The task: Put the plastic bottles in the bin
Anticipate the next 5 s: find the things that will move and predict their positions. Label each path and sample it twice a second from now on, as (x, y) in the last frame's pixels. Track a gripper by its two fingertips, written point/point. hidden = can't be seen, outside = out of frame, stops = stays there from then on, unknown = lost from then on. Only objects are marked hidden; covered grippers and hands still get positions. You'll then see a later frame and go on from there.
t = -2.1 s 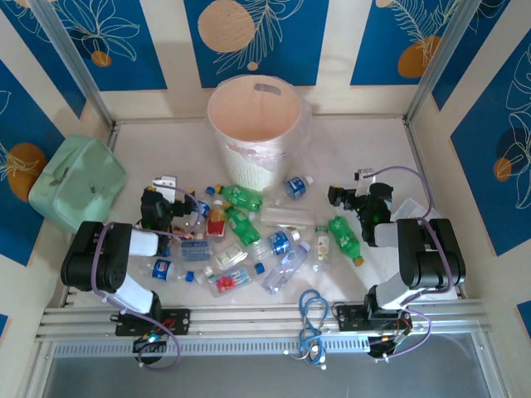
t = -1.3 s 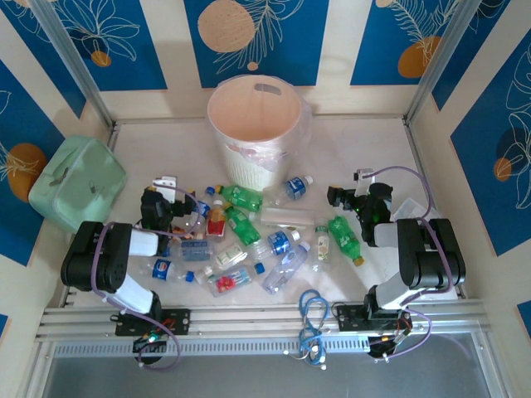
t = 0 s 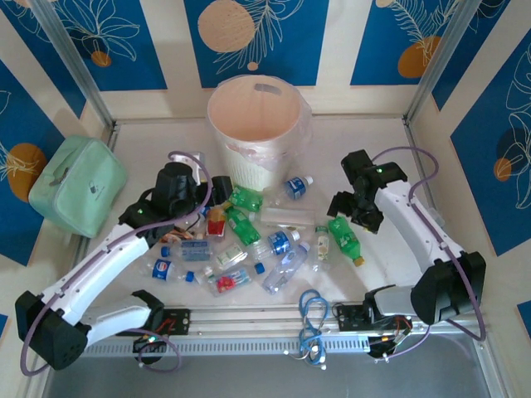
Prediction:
green bottle with yellow cap: (345, 240) (345, 240) (345, 240) (347, 240) (351, 239) (350, 219) (348, 199) (335, 168) (305, 123) (286, 95) hidden
robot's left gripper: (205, 183)/(227, 181) (213, 186)/(232, 185) (210, 189)/(228, 185) stops
robot's right gripper: (338, 217)/(365, 227) (336, 229)/(364, 237) (335, 232)/(362, 241) (336, 234)/(362, 245) (341, 237)/(364, 248) (343, 238)/(362, 247) (345, 217)/(363, 226) (330, 164)/(349, 174) (293, 102)/(312, 112) (271, 94)/(288, 103) (263, 95)/(288, 107)

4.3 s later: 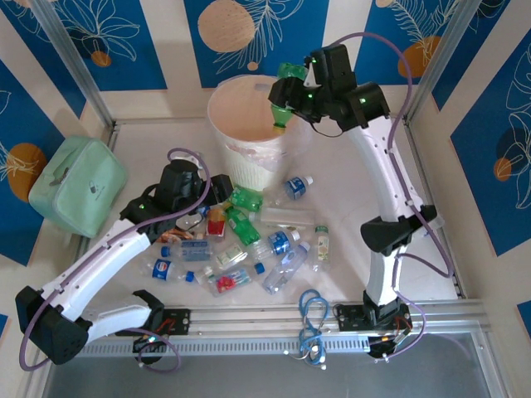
clear bottle with green neck band: (321, 248) (321, 248) (321, 248) (321, 248) (321, 248) (321, 248) (321, 248) (321, 248) (321, 248) (324, 241) (313, 209)
robot's left gripper: (210, 188)/(228, 183) (209, 188)/(228, 183) (207, 189)/(227, 184) (208, 188)/(228, 183) (212, 187)/(231, 182) (213, 188)/(234, 183) (214, 189)/(234, 184) (215, 190)/(234, 184) (215, 192)/(234, 186) (215, 192)/(234, 186) (224, 171)/(244, 167)
robot's right gripper: (276, 97)/(294, 105) (265, 94)/(288, 106) (267, 96)/(293, 108) (311, 191)/(340, 199) (314, 247)/(343, 254) (316, 253)/(345, 260) (314, 251)/(339, 257) (312, 253)/(336, 258) (314, 254)/(334, 259) (318, 254)/(334, 258) (305, 219)/(320, 222)

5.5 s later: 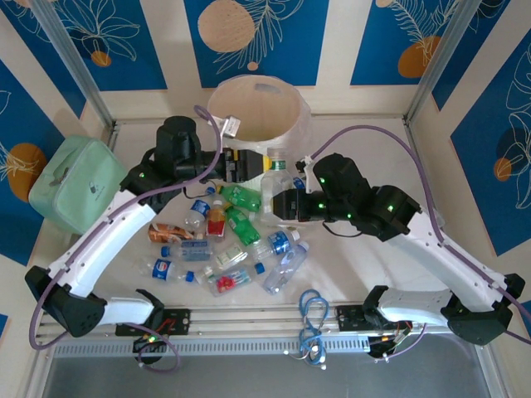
clear bottle with green neck band: (277, 188) (265, 188) (262, 188) (258, 185) (236, 171) (207, 163) (200, 171) (215, 148) (235, 91) (244, 116) hidden
robot's left gripper: (259, 162)/(271, 163) (266, 160)/(274, 163) (268, 162)/(274, 163) (266, 158)/(270, 157) (223, 138)/(230, 134) (184, 135)/(192, 127) (172, 151)/(178, 142) (187, 127)/(193, 117) (208, 67)/(214, 57) (219, 86)/(229, 72) (216, 90)/(233, 74)
robot's right gripper: (275, 204)/(289, 203) (265, 207)/(278, 205) (263, 210)/(276, 207) (262, 209)/(279, 204) (299, 188)/(328, 193) (319, 201)/(345, 215) (318, 186)/(340, 202) (309, 183)/(332, 197) (314, 194)/(337, 209) (318, 199)/(341, 215) (320, 198)/(343, 215)

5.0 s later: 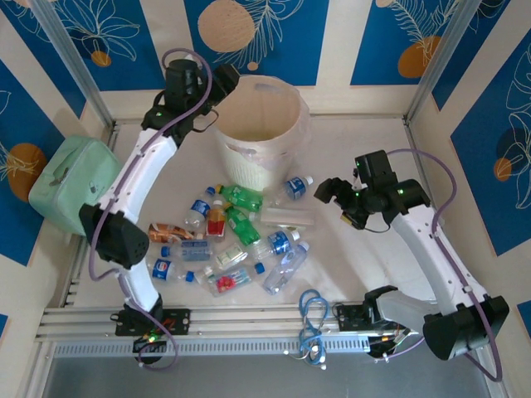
clear square bottle with white cap: (284, 217) (284, 217) (284, 217) (284, 217) (286, 217) (289, 217) (300, 212) (304, 193) (284, 189) (276, 190) (274, 190)
robot's left gripper: (216, 90)/(232, 74) (185, 162)/(204, 152) (196, 188)/(212, 178) (206, 194)/(221, 185) (211, 195)/(226, 186) (213, 191)/(228, 182) (213, 189)/(228, 181) (236, 183)/(250, 176) (262, 184)/(277, 185) (267, 191)/(279, 196) (264, 190)/(276, 197)
robot's right gripper: (321, 198)/(343, 215) (311, 196)/(331, 214) (305, 209)/(321, 231) (302, 210)/(315, 233) (301, 210)/(311, 227) (306, 210)/(314, 224) (323, 205)/(330, 220) (334, 183)/(343, 197) (306, 166)/(316, 176) (288, 167)/(301, 175) (289, 170)/(302, 178)

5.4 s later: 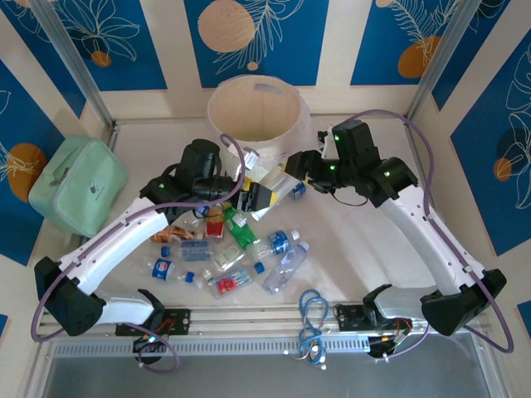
clear square bottle with white cap: (271, 191) (272, 190) (270, 184) (261, 142) (250, 79) (248, 89) (251, 110) (259, 129) hidden hidden hidden
robot's left gripper: (263, 189)/(276, 197) (264, 190)/(274, 197) (262, 186)/(273, 192) (250, 150)/(265, 155) (238, 81)/(256, 79) (237, 89)/(254, 87) (234, 109)/(251, 107) (230, 104)/(254, 102) (219, 118)/(244, 117) (202, 178)/(223, 176) (206, 187)/(226, 184)
robot's right gripper: (287, 169)/(300, 177) (286, 169)/(300, 176) (315, 159)/(333, 176) (332, 178)/(348, 197) (333, 187)/(349, 207) (333, 190)/(349, 210) (333, 190)/(349, 210) (332, 191)/(348, 212) (322, 188)/(335, 206) (315, 174)/(324, 190) (309, 170)/(317, 187)

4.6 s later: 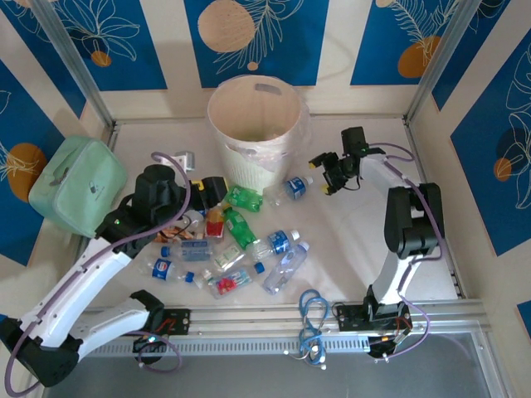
clear bottle with blue label: (288, 191) (288, 191) (288, 191) (288, 191) (292, 193) (304, 194) (311, 194) (301, 191) (297, 181) (293, 173) (287, 175)
robot's left gripper: (203, 183)/(224, 181) (206, 187)/(226, 184) (206, 187)/(225, 184) (206, 187)/(225, 184) (206, 187)/(225, 184) (209, 186)/(229, 183) (228, 175)/(249, 174) (262, 179)/(275, 179) (273, 184)/(283, 185) (275, 191)/(285, 194) (277, 192)/(287, 196)
robot's right gripper: (312, 169)/(322, 187) (307, 170)/(316, 187) (304, 172)/(313, 187) (305, 178)/(312, 189) (309, 182)/(314, 190) (321, 183)/(325, 190) (337, 175)/(342, 182) (321, 170)/(326, 176) (318, 149)/(322, 155) (314, 143)/(318, 150) (307, 146)/(311, 153)

